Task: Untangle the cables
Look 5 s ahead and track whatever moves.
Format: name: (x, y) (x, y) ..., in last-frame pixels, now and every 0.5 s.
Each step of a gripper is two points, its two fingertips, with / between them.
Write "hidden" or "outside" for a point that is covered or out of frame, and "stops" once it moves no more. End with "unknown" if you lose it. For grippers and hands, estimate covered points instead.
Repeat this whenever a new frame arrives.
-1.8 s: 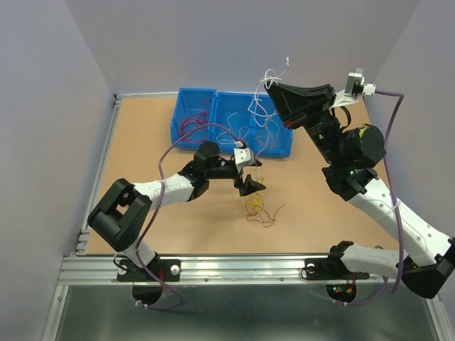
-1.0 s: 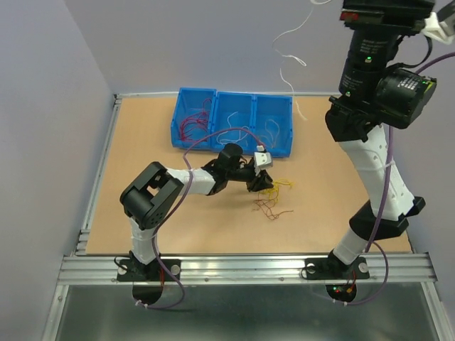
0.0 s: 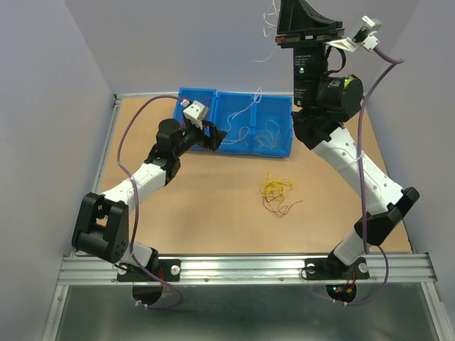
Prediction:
white cable: (262, 58) (234, 78) (229, 88) (237, 92) (236, 114) (236, 132) stops
robot's left gripper: (210, 122)/(227, 132) (172, 114)/(194, 112) (169, 115)/(190, 112) (169, 114)/(190, 110) (169, 114)/(191, 111) (172, 115)/(194, 113) (197, 120)/(218, 128) (216, 133)/(233, 144) (247, 153)/(256, 173) (258, 166)/(260, 189) (263, 186)/(263, 195)
robot's right gripper: outside (230, 24)/(230, 24) (230, 33)/(230, 33) (249, 25)/(249, 25) (242, 101)/(242, 101) (229, 121)/(245, 119) (260, 143)/(282, 142) (263, 184)/(281, 183) (271, 186)/(273, 186) (265, 191)/(267, 191) (262, 191)/(264, 191)

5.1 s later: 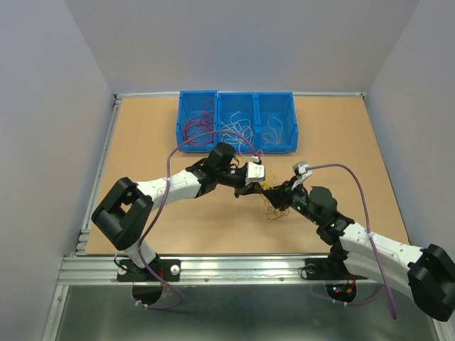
yellow cable: (268, 188) (266, 185) (251, 170) (221, 149) (206, 136) (183, 135) (160, 134) (158, 135) (164, 137) (166, 135) (175, 134)
thin red cable: (276, 209) (276, 207) (265, 197) (273, 190) (306, 167) (264, 148) (221, 129) (196, 119) (196, 124) (198, 131) (198, 130)
robot's left gripper: (263, 191)/(263, 192) (262, 182)/(262, 182) (244, 150)/(244, 150) (186, 126)/(186, 126) (161, 123)/(161, 123) (152, 118)/(152, 118) (145, 120)/(145, 120) (144, 119)/(144, 119) (146, 119)/(146, 119) (151, 118)/(151, 118) (163, 118)/(163, 118)
robot's right gripper: (261, 192)/(264, 190) (254, 196)/(268, 187) (251, 204)/(263, 197) (267, 184)/(267, 184) (321, 175)/(321, 175) (296, 180)/(296, 180) (227, 137)/(227, 137) (185, 106)/(187, 105) (186, 99)/(195, 97) (189, 115)/(207, 108) (188, 143)/(199, 124)

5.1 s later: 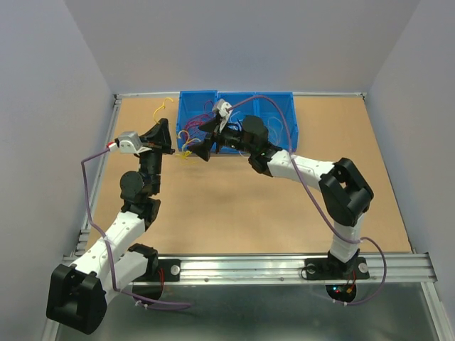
yellow cable: (177, 134) (202, 134) (251, 122) (271, 124) (275, 129) stops
robot's left gripper: (165, 118)/(165, 118) (174, 119)/(179, 120) (179, 121)/(201, 125) (180, 120)/(202, 124) (181, 121)/(203, 125) (183, 118)/(202, 120) (190, 122)/(204, 122) stops
robot's right gripper: (187, 147)/(197, 128) (194, 144)/(194, 144) (276, 103)/(276, 103) (275, 122)/(275, 122) (268, 110)/(287, 112) (273, 123)/(294, 125) (259, 159)/(278, 157) (254, 159)/(266, 158) (254, 153)/(254, 153) (238, 111)/(238, 111) (232, 136)/(236, 135)

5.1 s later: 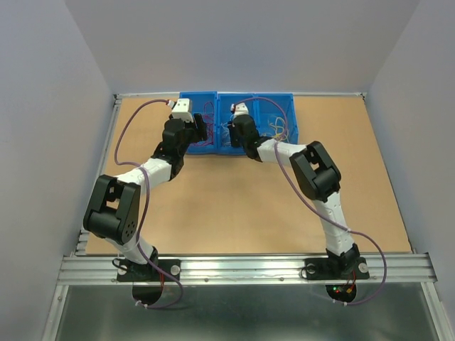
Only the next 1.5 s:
robot's left gripper: (192, 124)/(206, 124) (190, 120)/(207, 121) (198, 122)/(218, 128) (199, 120)/(219, 131)
robot's right gripper: (232, 136)/(236, 135) (225, 126)/(247, 119) (260, 176)/(280, 169) (276, 184)/(295, 177)

